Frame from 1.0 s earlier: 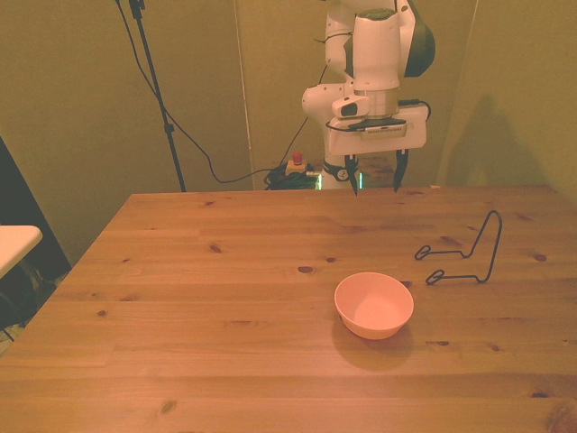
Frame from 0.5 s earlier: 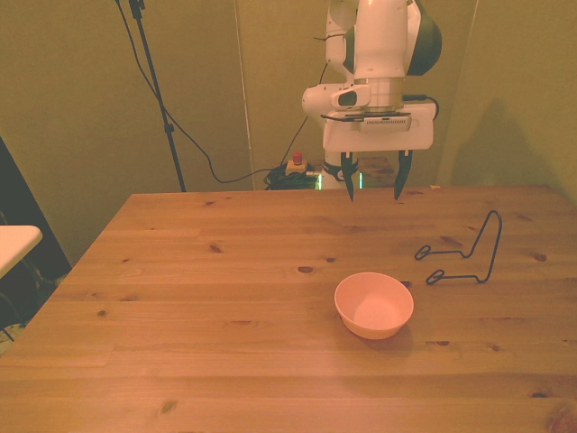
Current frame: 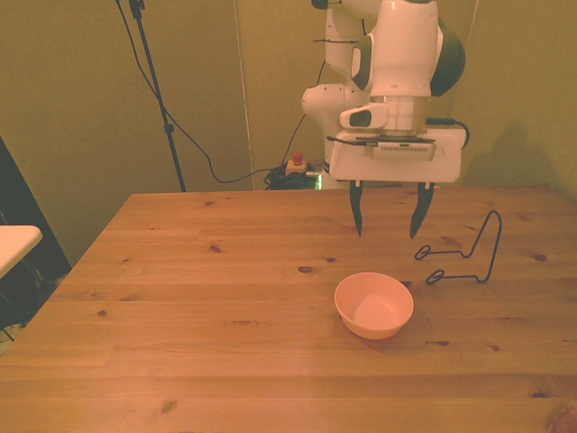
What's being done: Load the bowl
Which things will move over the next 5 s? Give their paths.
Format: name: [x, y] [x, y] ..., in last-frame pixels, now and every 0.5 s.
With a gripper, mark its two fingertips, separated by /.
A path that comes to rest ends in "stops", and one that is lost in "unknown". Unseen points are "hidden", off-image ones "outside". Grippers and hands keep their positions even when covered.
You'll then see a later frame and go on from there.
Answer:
pink bowl: [374, 306] [374, 306] [374, 306] [374, 306] [377, 299] [394, 263] [410, 227] [429, 228] [447, 229] [465, 229] [467, 235]
robot gripper: [360, 236]/[412, 238] [380, 290]/[435, 293] [386, 299]/[427, 302] [391, 309]/[420, 311] [399, 307]/[418, 309] [420, 262]/[433, 263] [442, 216]/[448, 217] [455, 213]/[462, 213] [468, 210]/[475, 209] [481, 207]/[489, 205] [483, 213]/[490, 210]

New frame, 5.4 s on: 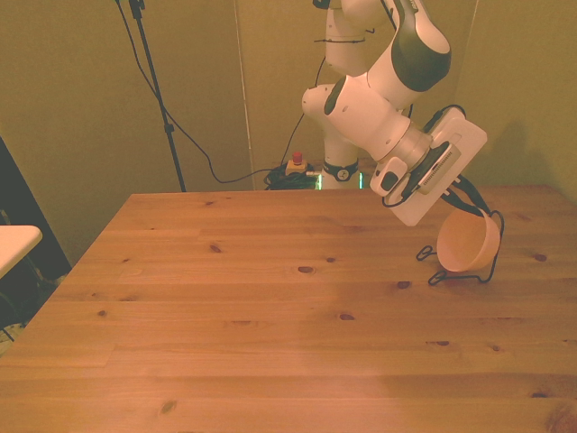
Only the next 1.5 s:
robot gripper: [484, 217]/[490, 215] [483, 220]/[489, 218] [459, 211]/[474, 200] [430, 199]/[455, 177]

